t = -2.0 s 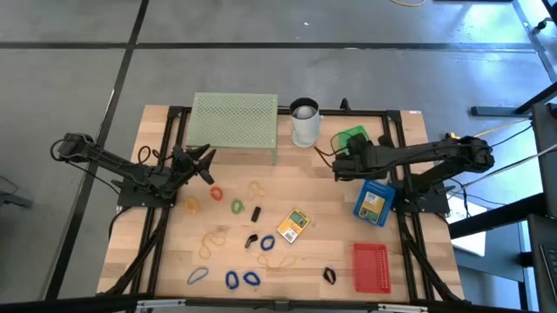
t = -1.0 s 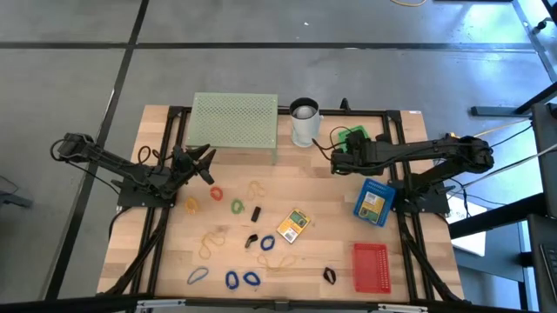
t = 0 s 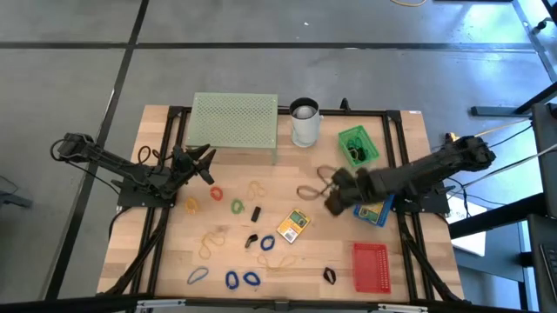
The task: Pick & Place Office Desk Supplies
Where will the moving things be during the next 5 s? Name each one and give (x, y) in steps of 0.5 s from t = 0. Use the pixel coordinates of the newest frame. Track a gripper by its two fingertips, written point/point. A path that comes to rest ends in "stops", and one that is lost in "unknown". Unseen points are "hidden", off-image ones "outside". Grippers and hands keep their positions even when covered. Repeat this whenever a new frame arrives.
blue hair tie: (267, 243) (267, 243) (267, 243) (267, 243) (267, 243) (267, 243) (265, 244) (263, 245) (260, 246) (310, 255) hidden
robot's right gripper: (334, 195)/(340, 189) (298, 235)/(300, 227) (279, 246)/(279, 237) (269, 256)/(265, 247) (272, 244)/(269, 237) (270, 242)/(270, 241) (258, 228)/(258, 227) (257, 226)/(257, 224) (265, 246)/(265, 244) (315, 251)/(315, 250) (360, 266)/(360, 265)

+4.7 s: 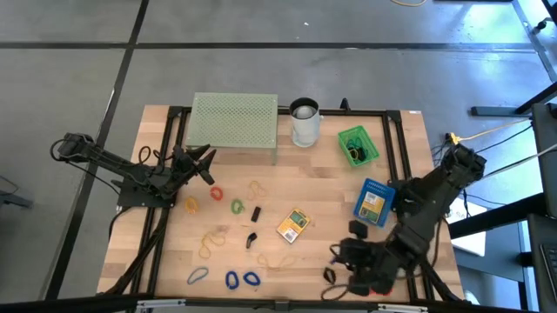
robot's left gripper: (210, 145)/(216, 150) (210, 145)/(216, 150) (210, 145)/(216, 150) (210, 145)/(216, 150) (210, 145)/(216, 150) (212, 146)/(217, 151) (222, 154)/(224, 159) (245, 168)/(247, 175) (271, 204)/(271, 212) (260, 207)/(263, 218) (256, 209)/(259, 220)
robot's right gripper: (336, 261)/(336, 259) (366, 262)/(366, 260) (372, 263)/(372, 262) (370, 265)/(372, 260) (368, 267)/(373, 258) (362, 265)/(368, 253) (355, 259)/(359, 247) (348, 252)/(352, 239) (342, 245)/(345, 232) (340, 241)/(343, 229) (339, 241)/(342, 228)

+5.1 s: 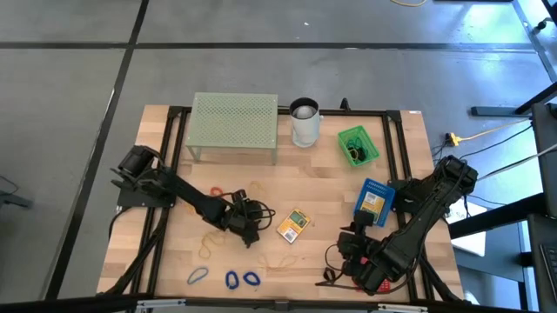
robot's left gripper: (256, 209)/(260, 219) (254, 207)/(256, 215) (252, 204)/(255, 215) (245, 204)/(248, 214) (250, 211)/(250, 211) (287, 215)/(287, 216) (297, 231)/(297, 231) stops
robot's right gripper: (338, 240)/(341, 228) (337, 239)/(340, 227) (337, 239)/(340, 227) (337, 240)/(340, 227) (334, 237)/(338, 225) (323, 230)/(328, 218) (300, 238)/(302, 224) (292, 235)/(293, 222) (293, 234)/(293, 229) (293, 237)/(293, 232) (293, 239)/(293, 234)

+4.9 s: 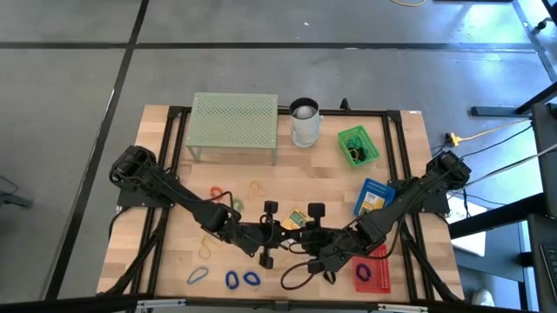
robot's left gripper: (295, 232)/(295, 234) (294, 233)/(294, 233) (293, 234)/(293, 235) (293, 229)/(293, 237) (290, 218)/(291, 227) (289, 220)/(291, 230) (289, 220)/(291, 229) (289, 220)/(291, 229) (284, 222)/(286, 231) (269, 240)/(270, 249) (222, 255)/(224, 263)
robot's right gripper: (293, 239)/(293, 234) (294, 240)/(294, 235) (294, 240)/(294, 238) (299, 237)/(299, 235) (333, 208)/(334, 206) (347, 170)/(348, 169) (356, 153)/(357, 152) (357, 148)/(358, 147) (355, 147)/(355, 147) (352, 147)/(360, 143) (351, 147)/(362, 142)

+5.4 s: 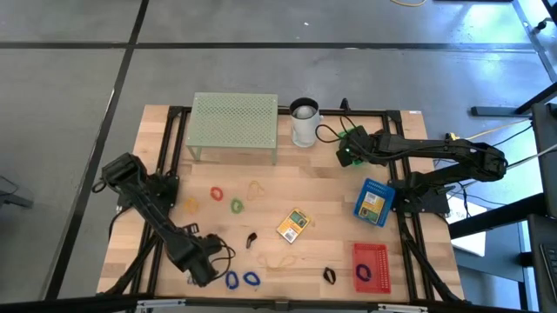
robot's left gripper: (199, 251)/(201, 258) (200, 243)/(202, 250) (204, 246)/(204, 247) (236, 236)/(236, 237) (263, 206)/(263, 206) (275, 203)/(275, 203) (278, 203)/(278, 203) (279, 199)/(279, 199) (279, 199)/(279, 199) (280, 203)/(281, 204) (280, 213)/(282, 219)
robot's right gripper: (351, 147)/(361, 142) (347, 144)/(356, 140) (346, 144)/(356, 139) (341, 146)/(350, 141) (306, 169)/(310, 160) (291, 210)/(289, 197) (281, 218)/(279, 205) (278, 214)/(277, 202) (278, 212)/(277, 205) (278, 209)/(278, 208) (278, 199)/(278, 199)

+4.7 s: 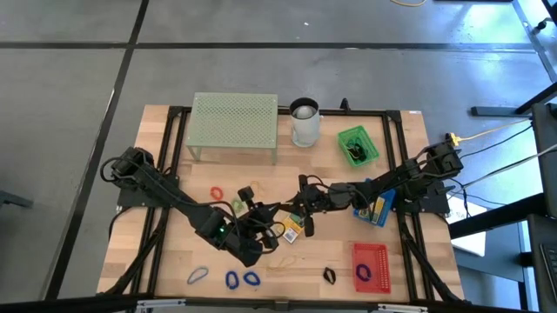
robot's left gripper: (280, 203)/(281, 204) (280, 213)/(283, 221) stops
robot's right gripper: (278, 206)/(278, 206) (281, 198)/(281, 198) (311, 174)/(311, 174) (345, 146)/(345, 146) (357, 128)/(357, 128) (358, 136)/(358, 136) (365, 133)/(366, 132) (370, 128)/(370, 128) (365, 136)/(367, 135) (358, 143)/(367, 139) (354, 145)/(365, 141)

